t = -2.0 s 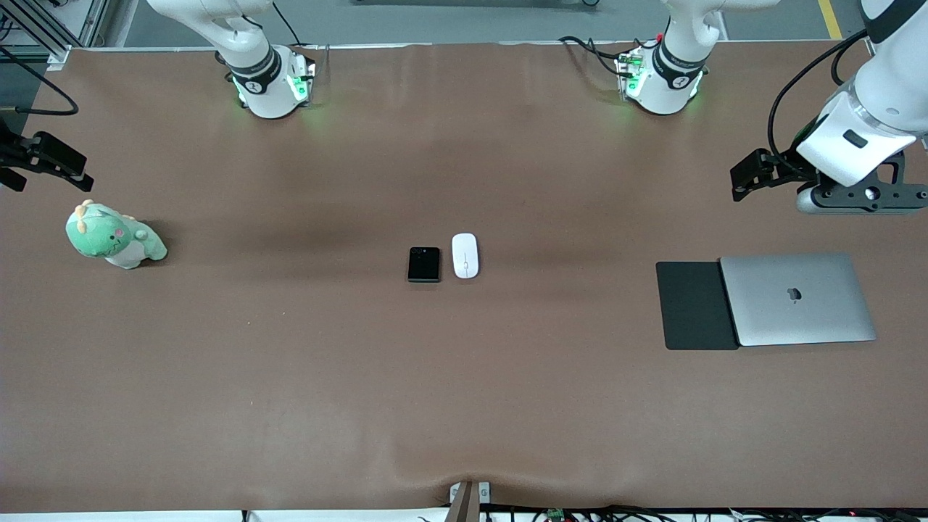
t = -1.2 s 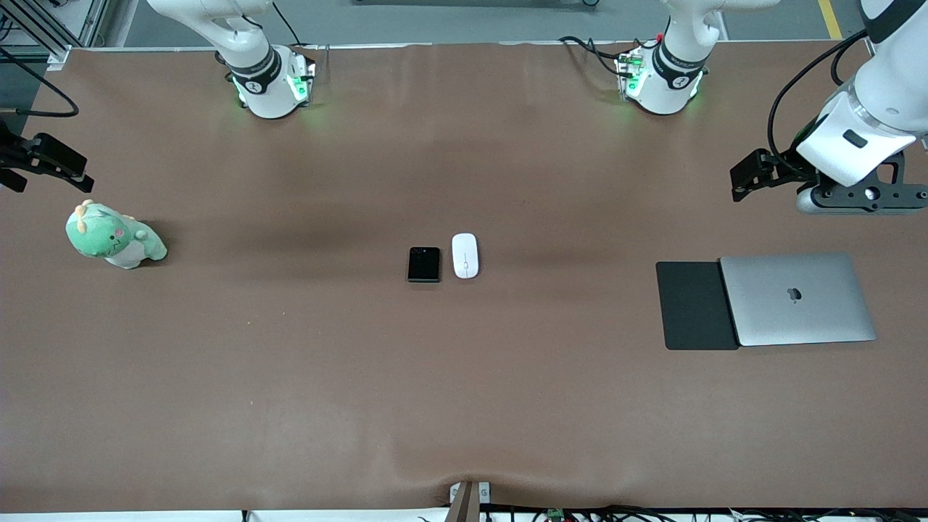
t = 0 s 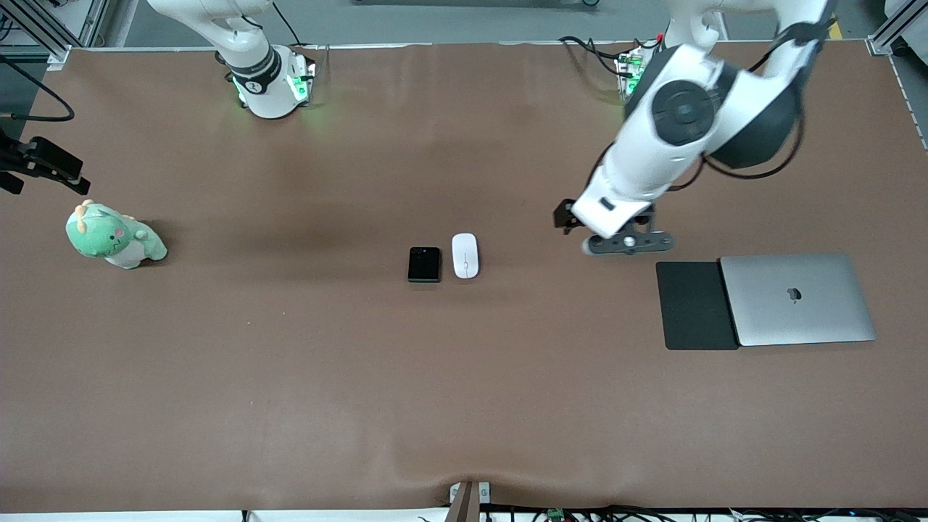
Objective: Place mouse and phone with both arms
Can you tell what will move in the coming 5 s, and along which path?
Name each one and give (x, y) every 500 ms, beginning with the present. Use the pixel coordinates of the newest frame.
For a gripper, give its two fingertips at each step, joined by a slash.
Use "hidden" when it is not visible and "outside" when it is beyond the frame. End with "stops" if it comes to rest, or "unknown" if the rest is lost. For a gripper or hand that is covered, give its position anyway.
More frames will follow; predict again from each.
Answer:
robot's left gripper: (565, 231)/(614, 228) (506, 243)/(549, 238) (478, 259)/(517, 250) (461, 258)/(498, 251) (454, 261)/(491, 254) (449, 258)/(484, 252) (452, 263)/(487, 256) (459, 266)/(481, 260) (481, 272)/(504, 264) (538, 281)/(563, 273) (608, 294)/(634, 287)
robot's right gripper: (23, 188)/(85, 189) (25, 190)/(86, 190) (26, 191)/(87, 191) (29, 192)/(89, 193) (24, 193)/(85, 192) (19, 193)/(80, 192) (18, 193)/(79, 191) (15, 193)/(76, 191) (51, 201)/(106, 195) (169, 241)/(219, 225) (320, 270)/(363, 258)

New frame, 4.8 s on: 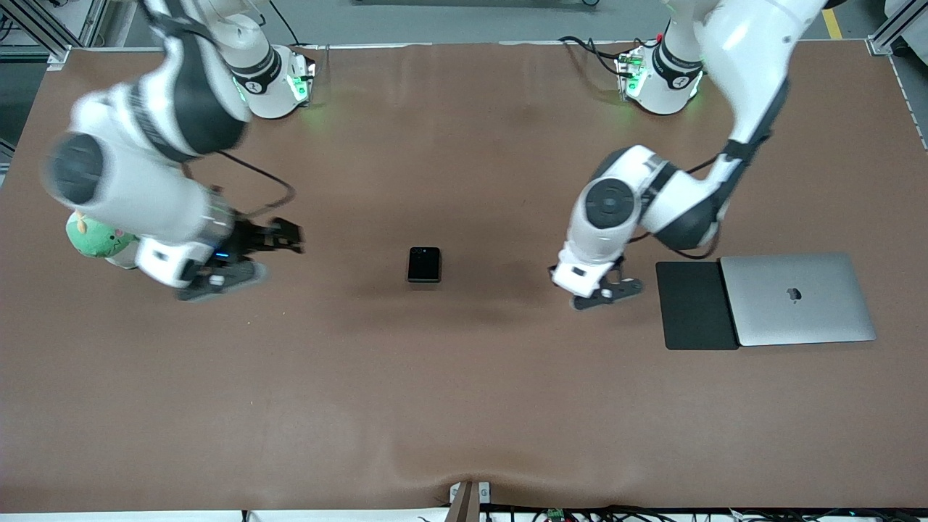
white computer mouse: hidden (667, 290) (679, 296) (691, 302) stops
small black phone: (423, 264) (423, 264) (423, 264) (423, 264) (423, 264) (423, 264) (399, 262) (311, 262) (195, 261) (148, 256) (176, 253)
robot's left gripper: (569, 283)/(594, 276) (657, 303)/(682, 295) (702, 306)/(727, 299) (700, 314)/(724, 310) (688, 316)/(712, 314) (681, 311)/(711, 309) (689, 316)/(727, 313) (690, 313)/(734, 311) (695, 299)/(742, 295) (712, 283)/(764, 278) (728, 271)/(783, 267)
robot's right gripper: (255, 264)/(301, 249) (369, 270)/(410, 260) (408, 272)/(446, 267) (405, 271)/(442, 268) (404, 268)/(440, 265) (408, 269)/(443, 267) (403, 266)/(434, 268) (299, 260)/(336, 263) (166, 265)/(203, 267) (131, 255)/(164, 259) (163, 252)/(192, 255)

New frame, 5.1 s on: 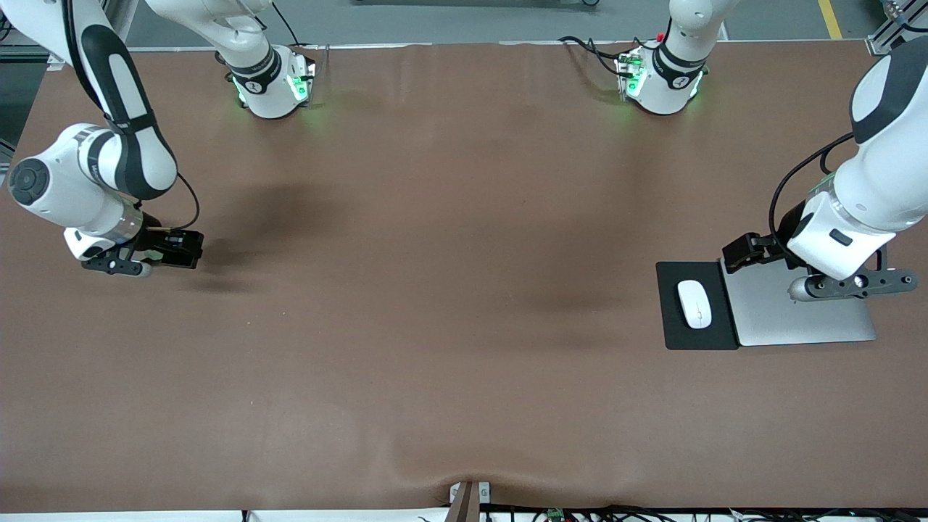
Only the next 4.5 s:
small black phone: (181, 251) (197, 249) (206, 245) stops
robot's left gripper: (730, 269)/(786, 264) (734, 256)/(791, 255) (733, 255)/(792, 254) (748, 245)/(808, 245) (756, 220)/(819, 220) (759, 197)/(820, 198) (760, 183)/(819, 184) (769, 192)/(830, 193) stops
robot's right gripper: (168, 250)/(197, 254) (184, 251)/(212, 253) (193, 245)/(220, 246) (195, 244)/(227, 246) (147, 254)/(184, 250) (67, 244)/(115, 239) (14, 225)/(71, 218) (40, 221)/(101, 217) (28, 211)/(89, 209) (27, 210)/(87, 208)

